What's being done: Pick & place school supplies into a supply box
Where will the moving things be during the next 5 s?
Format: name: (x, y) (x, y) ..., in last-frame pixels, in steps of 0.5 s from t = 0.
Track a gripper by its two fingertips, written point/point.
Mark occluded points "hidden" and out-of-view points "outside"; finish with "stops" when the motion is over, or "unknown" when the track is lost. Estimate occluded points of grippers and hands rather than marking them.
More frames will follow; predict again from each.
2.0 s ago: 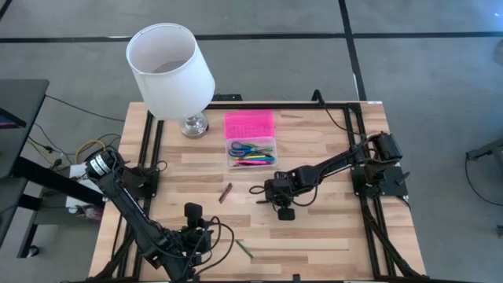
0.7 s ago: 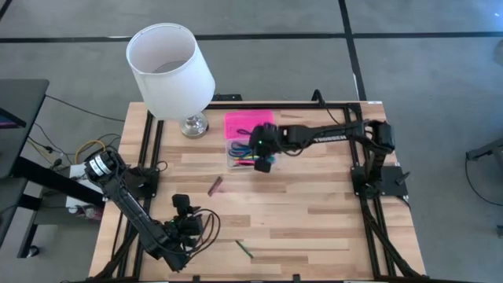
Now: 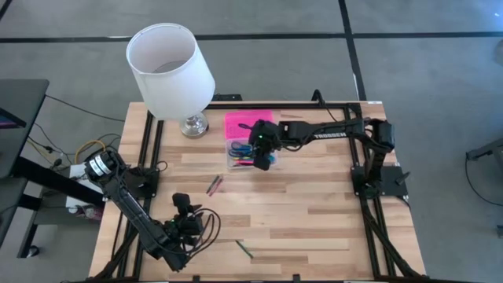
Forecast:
robot's left gripper: (201, 205)/(203, 211) (204, 190)/(206, 196) (227, 202)/(227, 209) (255, 213)/(254, 219) (249, 184)/(248, 193) (222, 150)/(223, 158) (211, 166)/(213, 173) (212, 174)/(214, 180) (212, 177)/(213, 183) stops
robot's right gripper: (254, 152)/(255, 146) (249, 174)/(248, 168) (262, 197)/(260, 192) (273, 209)/(270, 203) (301, 201)/(299, 194) (317, 182)/(317, 175) (313, 188)/(313, 182) (309, 193)/(309, 187) stops

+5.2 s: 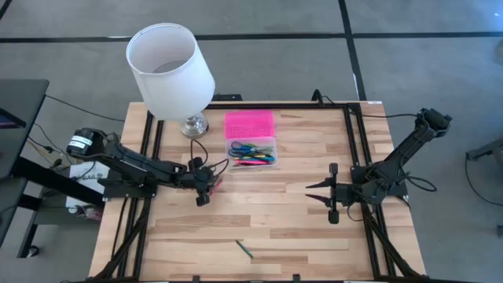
robot's left gripper: (213, 179)/(215, 185) (213, 180)/(214, 186) (209, 183)/(210, 187) (209, 184)/(209, 185) (211, 184)/(211, 184) (223, 176)/(223, 177) (240, 158)/(241, 159) (245, 154)/(245, 155) (246, 152)/(248, 157) (249, 163)/(249, 171) (234, 188)/(234, 195)
robot's right gripper: (306, 194)/(306, 188) (306, 195)/(306, 188) (306, 195)/(306, 189) (306, 195)/(306, 189) (305, 195)/(306, 189) (305, 195)/(306, 189) (306, 195)/(306, 189) (306, 195)/(306, 189) (306, 195)/(306, 189) (303, 204)/(302, 199) (284, 202)/(284, 196)

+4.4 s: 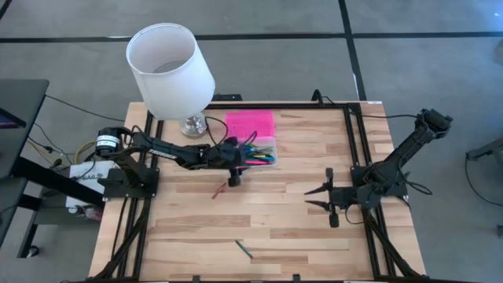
robot's left gripper: (249, 158)/(250, 166) (238, 184)/(237, 191) (224, 192)/(225, 199) (212, 194)/(213, 201) (206, 194)/(208, 201) stops
robot's right gripper: (304, 200)/(304, 194) (288, 203)/(288, 197) (262, 224)/(261, 219) (245, 234)/(245, 229) (242, 246)/(242, 240) (244, 248)/(245, 243) (242, 253)/(242, 248) (243, 247)/(244, 242) (242, 250)/(242, 245) (239, 254)/(240, 246) (243, 256)/(242, 249)

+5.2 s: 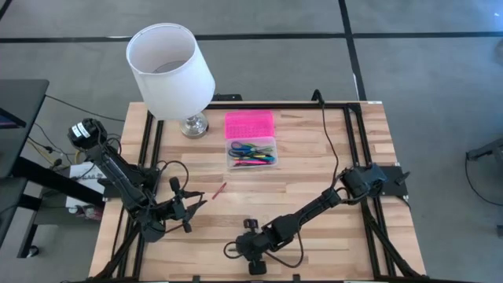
green crayon: (240, 249) (240, 248) (240, 248) (240, 241) (244, 221) (245, 199) (246, 178) (247, 156) (248, 151) stops
robot's right gripper: (244, 253)/(243, 247) (247, 245)/(246, 241) (246, 242)/(246, 241) (245, 238)/(245, 238) (250, 218)/(250, 217) (249, 179)/(249, 179) (256, 151)/(256, 151) (260, 150)/(260, 149) (259, 154)/(262, 148) (259, 162)/(260, 156) (279, 182)/(278, 176)

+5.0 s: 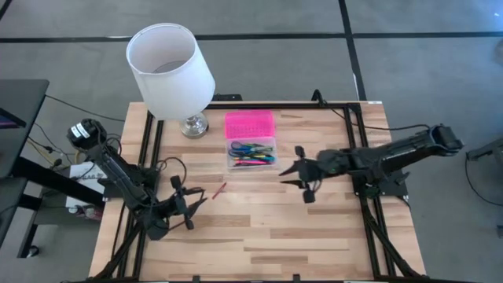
robot's left gripper: (206, 191)/(208, 198) (217, 181)/(219, 187) (219, 180)/(221, 185) (221, 183)/(223, 187) (220, 187)/(221, 191) (218, 184)/(221, 192) (218, 185)/(220, 192) (215, 190)/(215, 193) (215, 192)/(215, 193) (229, 184)/(229, 185) (242, 157)/(242, 158)
robot's right gripper: (279, 182)/(278, 176) (291, 192)/(289, 186) (291, 192)/(289, 186) (291, 193)/(290, 187) (293, 197)/(291, 191) stops

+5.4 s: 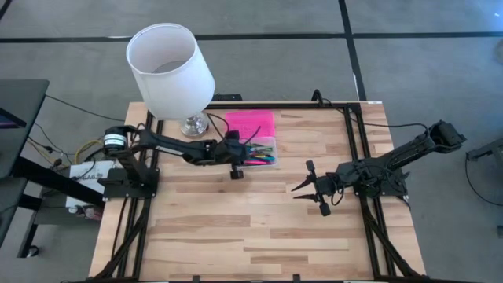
dark crayon: (250, 158) (250, 158) (250, 158) (250, 158) (250, 158) (250, 158) (251, 160) (253, 170) (254, 182) (256, 188) (256, 189)
green crayon: (249, 151) (249, 151) (249, 151) (249, 151) (249, 151) (249, 151) (250, 153) (251, 163) (253, 175) (254, 181) (255, 182)
clear supply box with pink lid: (251, 140) (251, 140) (251, 140) (251, 140) (251, 140) (251, 139) (251, 140) (252, 151) (252, 162) (252, 168) (252, 168)
robot's left gripper: (249, 153)/(249, 154) (251, 148)/(252, 151) (252, 151)/(253, 157) (250, 155)/(250, 160) (248, 150)/(249, 155) (248, 151)/(249, 160) (249, 154)/(250, 163) (252, 165)/(253, 175) (257, 180)/(256, 190) (259, 185)/(258, 196) (260, 170)/(261, 181)

